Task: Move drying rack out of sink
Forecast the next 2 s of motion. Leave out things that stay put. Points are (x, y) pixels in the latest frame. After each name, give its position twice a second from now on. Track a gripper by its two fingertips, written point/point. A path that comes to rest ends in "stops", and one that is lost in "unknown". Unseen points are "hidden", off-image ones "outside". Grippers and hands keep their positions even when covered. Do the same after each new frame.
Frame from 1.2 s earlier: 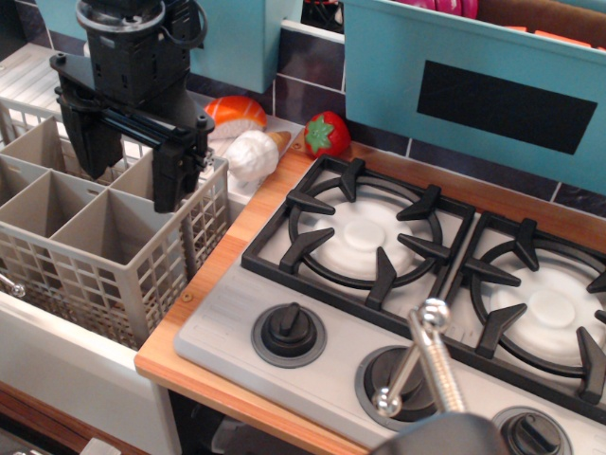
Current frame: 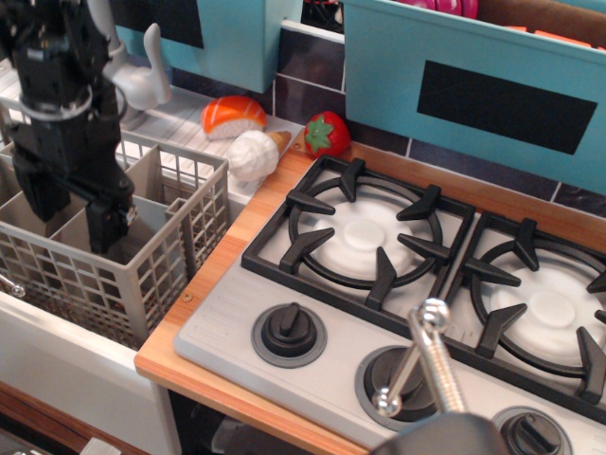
gray plastic drying rack: (98, 220) (98, 222) (96, 218) (87, 185) (128, 123)
black robot gripper: (47, 220)/(102, 252) (60, 240)/(101, 263) (65, 246)/(88, 259) (50, 187)/(66, 195) (106, 131)/(125, 137)

